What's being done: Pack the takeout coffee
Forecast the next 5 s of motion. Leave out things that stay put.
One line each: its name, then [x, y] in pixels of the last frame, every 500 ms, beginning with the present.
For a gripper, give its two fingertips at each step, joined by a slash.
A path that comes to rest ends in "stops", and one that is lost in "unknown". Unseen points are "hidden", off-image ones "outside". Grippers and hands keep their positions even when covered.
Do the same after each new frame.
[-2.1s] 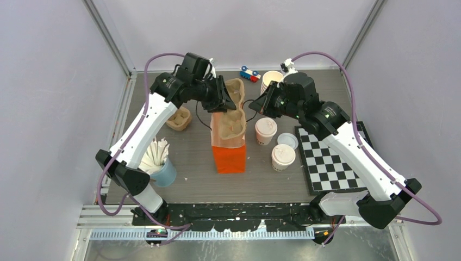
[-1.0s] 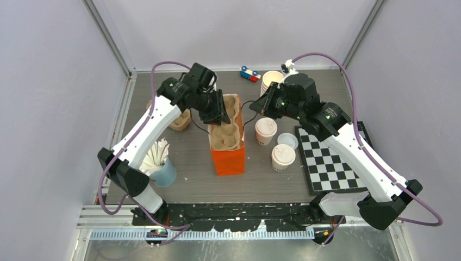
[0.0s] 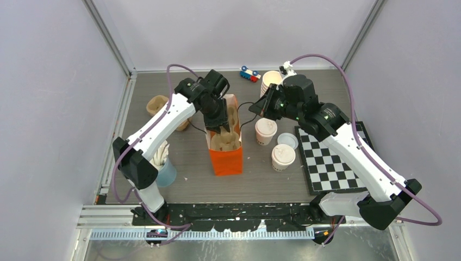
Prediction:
brown pulp cup carrier: [225, 130] [223, 131] [220, 134] [220, 138] stops
robot's left gripper: [222, 132]/[228, 130] [220, 133]/[230, 131] [217, 135]/[224, 134] [221, 125]/[232, 123] [219, 112]/[230, 110] [181, 103]/[198, 95] [183, 125]/[200, 119] [191, 135]/[205, 132] [201, 135]/[207, 134] [195, 132]/[208, 127] [193, 86]/[211, 89]
robot's right gripper: [250, 109]/[251, 109] [250, 111]/[250, 111] [249, 113]/[250, 113] [249, 113]/[250, 113] [252, 115]/[252, 115] [254, 113]/[255, 113] [253, 102]/[265, 110] [267, 107]/[286, 113] [271, 131]/[292, 134] [270, 129]/[290, 132] [267, 132]/[287, 134]

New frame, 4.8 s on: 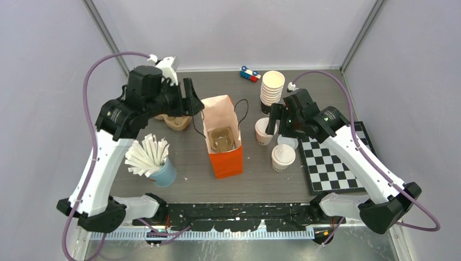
orange paper bag: [222, 137] [222, 137] [222, 137] [222, 138] [224, 139] [230, 148] [231, 146] [228, 145] stops
brown pulp cup carrier: [222, 141] [222, 141] [222, 141] [222, 142] [223, 144] [229, 153] stops
robot's left gripper: [187, 105]/[203, 105] [209, 88]/[224, 96] [212, 94]/[222, 104] [216, 100]/[222, 106] [216, 103]/[217, 103] [213, 120]/[213, 120] [209, 118]/[210, 118] [204, 118]/[210, 116] [183, 114]/[206, 110] [180, 118]/[204, 116] [184, 121]/[207, 120]
robot's right gripper: [267, 131]/[287, 134] [269, 132]/[289, 134] [270, 134]/[290, 135] [271, 133]/[291, 134] [272, 133]/[292, 134] [275, 137]/[295, 139] [278, 149]/[299, 151] [275, 149]/[295, 148] [275, 150]/[294, 147] [275, 152]/[293, 147] [278, 153]/[297, 145]

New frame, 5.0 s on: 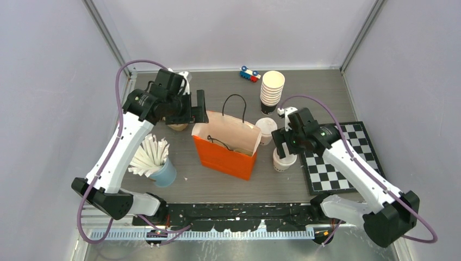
robot's right gripper: [279, 153]/[297, 145] [278, 161]/[294, 149] [278, 162]/[293, 148] [279, 161]/[294, 147] [279, 163]/[294, 148] [280, 163]/[293, 150] [280, 162]/[294, 148] [278, 162]/[293, 147] [278, 164]/[292, 150] stops

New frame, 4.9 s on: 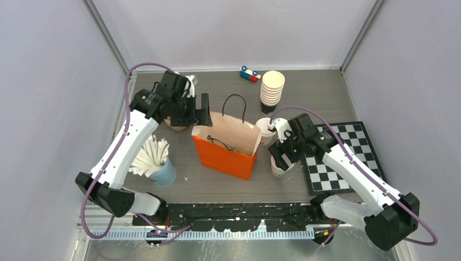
orange paper bag: [226, 145] [226, 145] [226, 145] [226, 145] [226, 145] [239, 145] [240, 144] [240, 145] [239, 145] stops
brown pulp cup carrier: [228, 153] [228, 153] [228, 153] [228, 153] [228, 153] [238, 155] stops
white lidded coffee cup: [281, 162] [281, 162] [281, 160] [282, 159] [287, 139] [293, 106] [274, 115] [257, 121] [247, 131] [238, 140] [236, 147]
robot's left gripper: [189, 125]/[211, 124] [189, 125]/[211, 124] [191, 123]/[212, 122] [194, 126]/[212, 125] [199, 124]/[203, 124] [211, 124]/[211, 124] [209, 125]/[218, 122] [192, 122]/[214, 117] [198, 128]/[213, 122] [201, 128]/[213, 125] [206, 131]/[214, 130]
robot's right gripper: [277, 165]/[290, 152] [277, 164]/[290, 152] [278, 161]/[291, 149] [277, 161]/[289, 149] [283, 138]/[299, 126] [293, 110]/[314, 98] [278, 119]/[294, 106] [260, 125]/[274, 112] [243, 138]/[255, 121] [238, 148]/[248, 129] [237, 155]/[246, 135]

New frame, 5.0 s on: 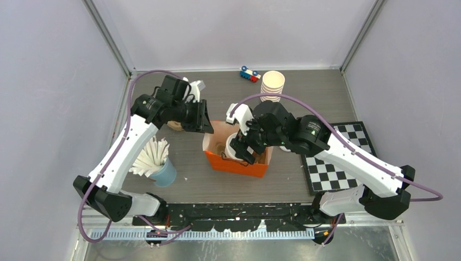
orange paper bag: [237, 149] [235, 143] [230, 139] [225, 141] [223, 148] [223, 152] [223, 149] stops
brown pulp cup carrier: [238, 153] [234, 147] [230, 144] [226, 145] [225, 148] [224, 149] [224, 145] [224, 140] stops
robot's left gripper: [208, 131]/[213, 131] [208, 126]/[208, 126] [201, 127]/[202, 127] [194, 128]/[207, 133] [183, 141]/[198, 143] [185, 148]/[197, 149] [195, 143]/[195, 143] [196, 137]/[198, 138] [186, 144]/[200, 148] [188, 150]/[201, 152] [190, 150]/[203, 151]
robot's right gripper: [236, 155]/[246, 135] [234, 151]/[243, 131] [232, 148]/[239, 127] [231, 153]/[236, 131] [230, 163]/[233, 142] stops

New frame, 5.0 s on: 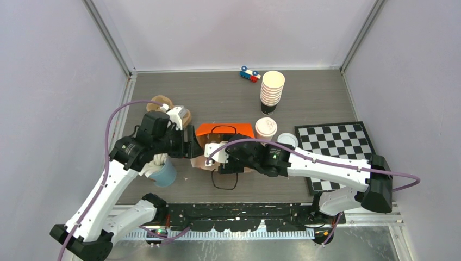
robot's left gripper: [190, 150]/[203, 151] [189, 150]/[200, 151] [190, 154]/[197, 154] [194, 156]/[195, 156] [195, 158]/[195, 158] stops
robot's right gripper: [229, 161]/[231, 141] [230, 161]/[232, 141] [229, 160]/[232, 140] [229, 158]/[230, 138] [232, 158]/[230, 139] [232, 158]/[228, 139] [232, 158]/[228, 140] [234, 152]/[230, 134] [235, 151]/[230, 133] [238, 154]/[232, 136] [240, 154]/[233, 137]

